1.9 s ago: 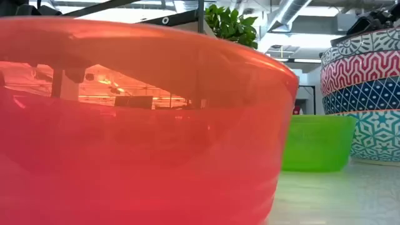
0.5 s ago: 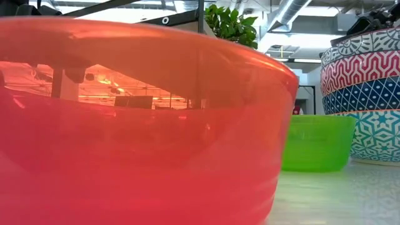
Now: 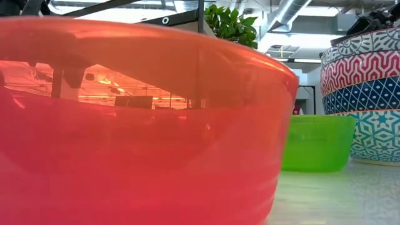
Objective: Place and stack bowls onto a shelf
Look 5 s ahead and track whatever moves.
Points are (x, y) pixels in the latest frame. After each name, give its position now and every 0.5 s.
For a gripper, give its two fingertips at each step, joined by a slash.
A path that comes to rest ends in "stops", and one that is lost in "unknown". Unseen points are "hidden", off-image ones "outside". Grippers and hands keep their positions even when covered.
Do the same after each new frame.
robot's left gripper: (112, 58)/(109, 51) outside outside outside (298, 8)/outside (310, 35)/(326, 18) (317, 46)/(335, 29) (320, 60)/(339, 45) (319, 63)/(337, 50) (322, 65)/(337, 54) (319, 66)/(333, 56)
robot's right gripper: (330, 45)/(320, 57) (330, 45)/(320, 57) (330, 45)/(320, 57) (330, 44)/(321, 58) (328, 47)/(320, 60) (311, 69)/(309, 80) (306, 92)/(306, 101) (306, 96)/(306, 104) stops

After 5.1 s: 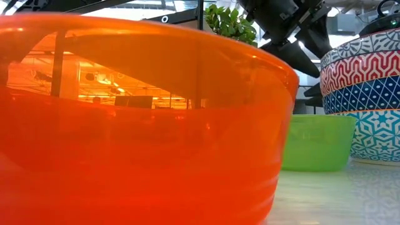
gray floral bowl: (392, 67) (393, 67) (394, 67) (385, 54) (372, 32) (311, 22) (241, 37) hidden hidden hidden hidden
robot's left gripper: (320, 65)/(332, 57) (331, 76)/(334, 74) (336, 63)/(336, 63) (330, 47)/(330, 47) (323, 31)/(324, 31) (281, 20)/(281, 20) (217, 37)/(217, 37) (202, 50)/(202, 50) (200, 56)/(200, 56) (200, 60)/(200, 60) (198, 66)/(199, 66)

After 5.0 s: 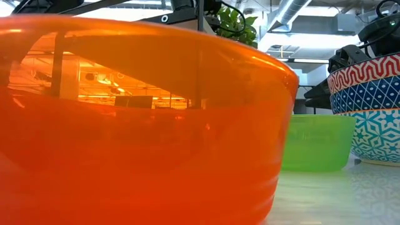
robot's left gripper: (198, 66)/(199, 66) (194, 62)/(202, 57) (214, 3)/outside outside (309, 35)/(328, 20) (321, 56)/(342, 43) (326, 71)/(349, 59) (323, 75)/(344, 64) (325, 75)/(343, 65) (327, 82)/(346, 71) (331, 89)/(345, 81)

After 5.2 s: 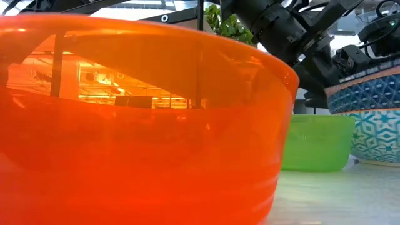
red and white patterned bowl: (396, 96) (386, 88) (371, 47) (302, 21) (243, 4) (228, 24) (212, 44) hidden hidden hidden hidden
green plastic bowl: (310, 143) (276, 143) stops
robot's left gripper: (336, 86)/(339, 84) (335, 80)/(335, 80) (326, 57)/(326, 57) (293, 6)/(293, 6) (217, 10)/(217, 10) (195, 40)/(195, 40) (194, 48)/(194, 48) (199, 55)/(199, 55) (197, 56)/(199, 55) (197, 53)/(205, 49) (204, 45)/(205, 45)

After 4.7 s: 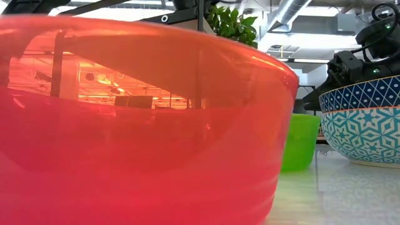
navy diamond-patterned bowl: (391, 111) (391, 111) (391, 111) (391, 111) (391, 111) (391, 111) (391, 111) (391, 111) (391, 111) (388, 111) (381, 110)
teal star-patterned bowl: (392, 136) (392, 136) (392, 136) (392, 136) (392, 136) (392, 136) (392, 136) (392, 136) (392, 136) (389, 136) (380, 136)
robot's left gripper: (199, 45)/(205, 41) (207, 50)/(207, 50) (205, 52)/(205, 52) (233, 10)/(235, 8) outside (340, 36)/(359, 17) (336, 73)/(354, 61) (330, 94)/(346, 86) (332, 99)/(346, 91) (332, 100)/(336, 98) (331, 100)/(331, 100)

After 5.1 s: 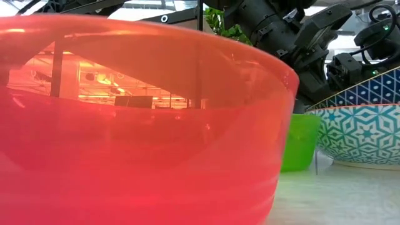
navy diamond-patterned bowl: (380, 110) (367, 61) (355, 13) (303, 17) (252, 21) (210, 25) (209, 29) (208, 34) (212, 37) stops
robot's left gripper: (331, 99)/(331, 99) (324, 73)/(324, 73) (317, 17)/(317, 17) outside (205, 19)/(205, 19) (195, 31)/(195, 31) (194, 41)/(194, 41) (194, 41)/(194, 41) (199, 46)/(199, 46) (196, 49)/(196, 49) (194, 50)/(197, 48)

